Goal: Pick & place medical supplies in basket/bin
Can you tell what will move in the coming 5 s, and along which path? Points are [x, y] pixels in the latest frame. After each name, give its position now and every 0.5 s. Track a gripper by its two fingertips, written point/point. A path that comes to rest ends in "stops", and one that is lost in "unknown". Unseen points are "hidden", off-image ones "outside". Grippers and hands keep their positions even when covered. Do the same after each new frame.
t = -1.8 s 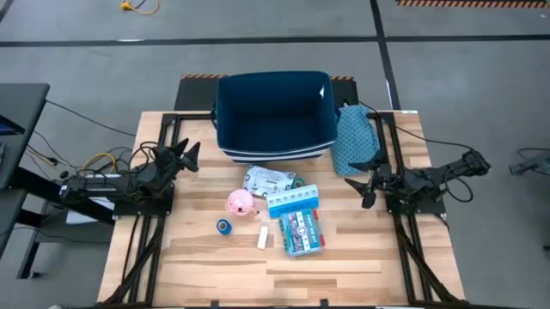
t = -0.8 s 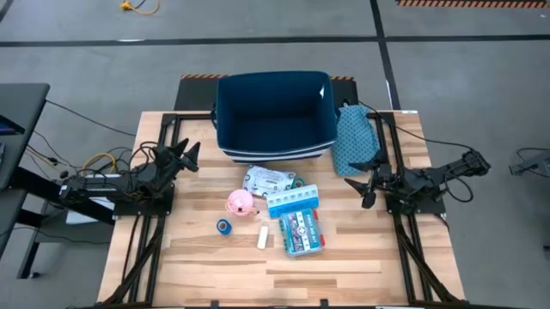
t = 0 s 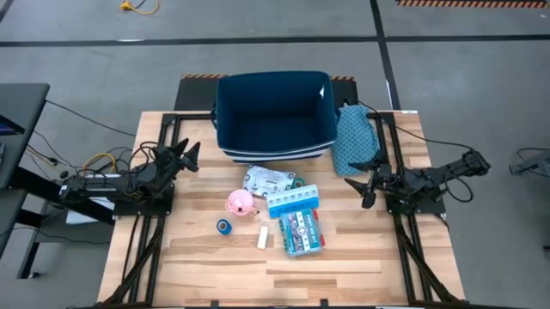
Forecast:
robot's left gripper: [189, 139]/[200, 143] [189, 139]/[200, 143] [189, 139]/[200, 143] [189, 139]/[200, 143] [189, 139]/[200, 143] [189, 139]/[200, 143] [189, 139]/[200, 143] [189, 139]/[200, 143] [189, 139]/[200, 143] [201, 146]/[209, 155] [210, 165]/[211, 179]
robot's right gripper: [344, 179]/[348, 165] [344, 179]/[348, 165] [344, 179]/[348, 165] [344, 179]/[348, 165] [344, 178]/[348, 164] [346, 178]/[347, 166] [333, 187]/[336, 174] [325, 190]/[327, 177] [316, 196]/[315, 183] stops

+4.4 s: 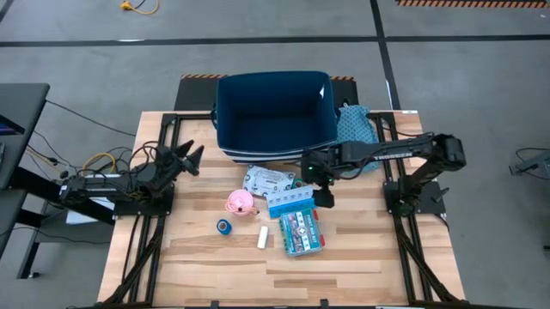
robot's left gripper: [195, 142]/[205, 148] [210, 164]/[211, 178] [209, 159]/[212, 177] [213, 176]/[211, 194] stops

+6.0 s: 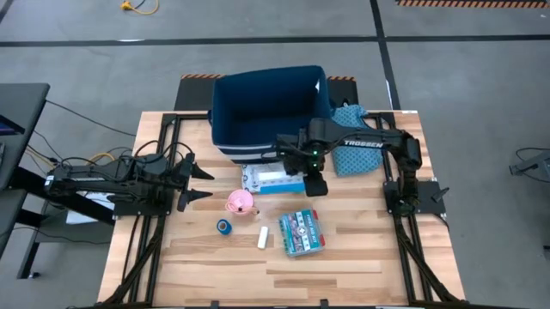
blue and white pill organizer: [284, 181] [272, 165] [257, 100] [258, 119] [260, 133] [267, 140] [273, 142] stops
robot's left gripper: [214, 179]/[213, 194] [214, 180]/[213, 194] [214, 179]/[213, 194] [214, 177]/[213, 191] [215, 177]/[215, 191] [215, 177]/[215, 191] [215, 176]/[215, 190] [215, 175]/[215, 189] [219, 183]/[216, 198] [217, 199]/[213, 214] [213, 213]/[207, 228]
robot's right gripper: [310, 185]/[308, 178] [296, 172]/[295, 165] [277, 116]/[279, 108] [283, 128]/[283, 121] [282, 142]/[282, 136] [281, 142]/[280, 130] [284, 125]/[284, 110] [290, 115]/[294, 96] [301, 152]/[304, 133] [299, 157]/[303, 138] [299, 161]/[302, 142]

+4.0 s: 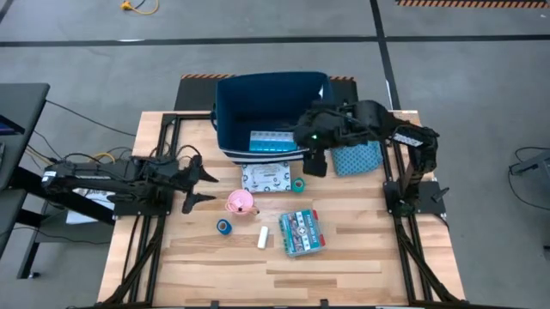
robot's left gripper: [219, 183]/[216, 198] [217, 199]/[213, 214] [213, 213]/[207, 228] [217, 218]/[211, 232] [217, 219]/[211, 232] [216, 216]/[211, 231] [217, 214]/[213, 231] [221, 217]/[216, 234] [226, 219]/[220, 236] [229, 221]/[224, 238] [231, 221]/[225, 236]
robot's right gripper: [301, 152]/[304, 133] [299, 157]/[303, 138] [299, 161]/[302, 142] stops

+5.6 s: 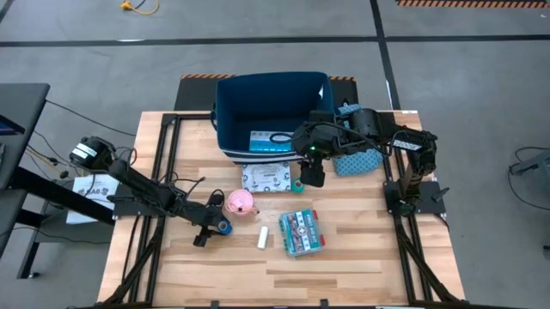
blue bandage roll: [223, 227] [225, 230] [230, 231] [233, 227] [230, 195] [228, 165] [242, 138] [263, 105] [283, 104] [292, 107] [294, 115]
robot's left gripper: [230, 225]/[226, 235] [231, 229]/[228, 239] [236, 233]/[233, 244] [241, 229]/[238, 242] [239, 186]/[241, 200] [232, 154]/[234, 168] [243, 132]/[246, 145] [267, 101]/[270, 111] [285, 103]/[287, 113] [291, 107]/[293, 117] [290, 105]/[292, 118]
robot's right gripper: [299, 163]/[302, 144] [299, 163]/[301, 144] [294, 196]/[288, 178] [299, 223]/[289, 204] [293, 232]/[282, 213] [284, 172]/[288, 152] [312, 166]/[315, 149] [311, 146]/[318, 129] [310, 136]/[319, 121] stops

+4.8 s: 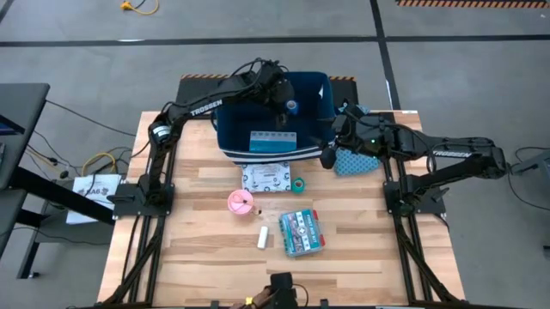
blue bandage roll: [292, 107] [297, 126] stops
robot's left gripper: [292, 106]/[294, 116] [288, 108]/[289, 123] [271, 96]/[274, 112] [250, 111]/[256, 127] [234, 143]/[237, 158] [235, 151]/[238, 166] [235, 152]/[238, 167] stops
robot's right gripper: [308, 136]/[317, 121] [308, 136]/[317, 121] [310, 139]/[319, 124] [317, 163]/[323, 148] [315, 187]/[321, 173] [316, 198]/[323, 184] [308, 202]/[313, 189] [304, 197]/[309, 184] [304, 195]/[308, 181] stops

